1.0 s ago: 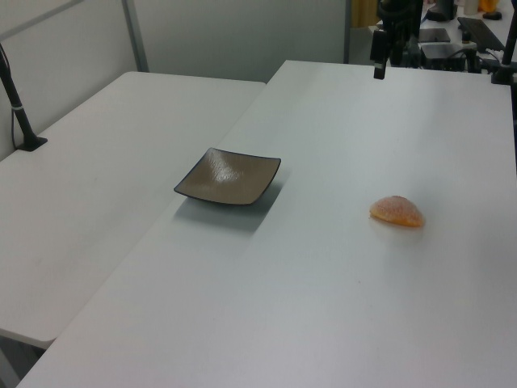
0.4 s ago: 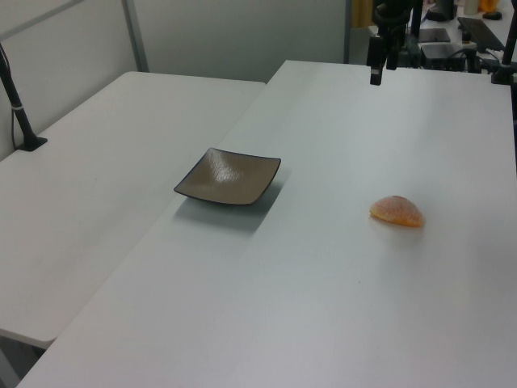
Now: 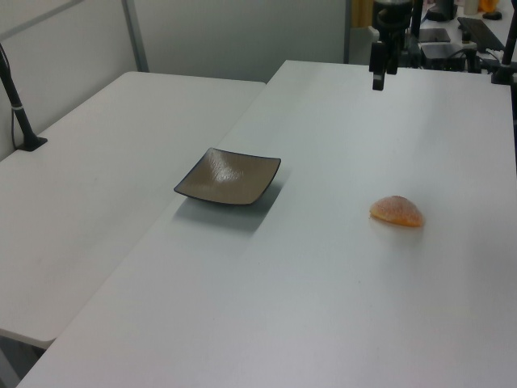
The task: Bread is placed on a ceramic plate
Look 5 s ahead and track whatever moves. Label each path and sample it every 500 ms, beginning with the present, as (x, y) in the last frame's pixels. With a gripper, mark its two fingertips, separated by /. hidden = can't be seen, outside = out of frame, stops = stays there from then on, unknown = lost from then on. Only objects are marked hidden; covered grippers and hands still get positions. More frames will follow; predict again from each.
bread roll: (397, 212) (397, 212) (397, 212) (397, 212) (397, 213) (393, 211) (374, 195) (331, 173) (284, 164) (258, 166) (256, 170)
gripper: (391, 75)/(378, 90) (397, 112)/(388, 129) (403, 160)/(398, 181) (395, 186)/(389, 207) (396, 199)/(392, 218) (395, 208)/(393, 216) (377, 191)/(374, 198) (332, 158)/(325, 163) (286, 154)/(278, 157) (262, 160)/(252, 163) (262, 162)/(247, 166)

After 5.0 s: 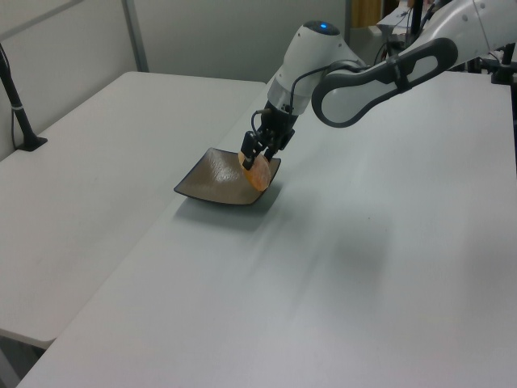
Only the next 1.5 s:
bread roll: (255, 171) (226, 184) (229, 183) (230, 183)
gripper: (264, 163)/(246, 167) (268, 167)/(245, 173) (274, 152)/(248, 160) (318, 127)/(300, 144)

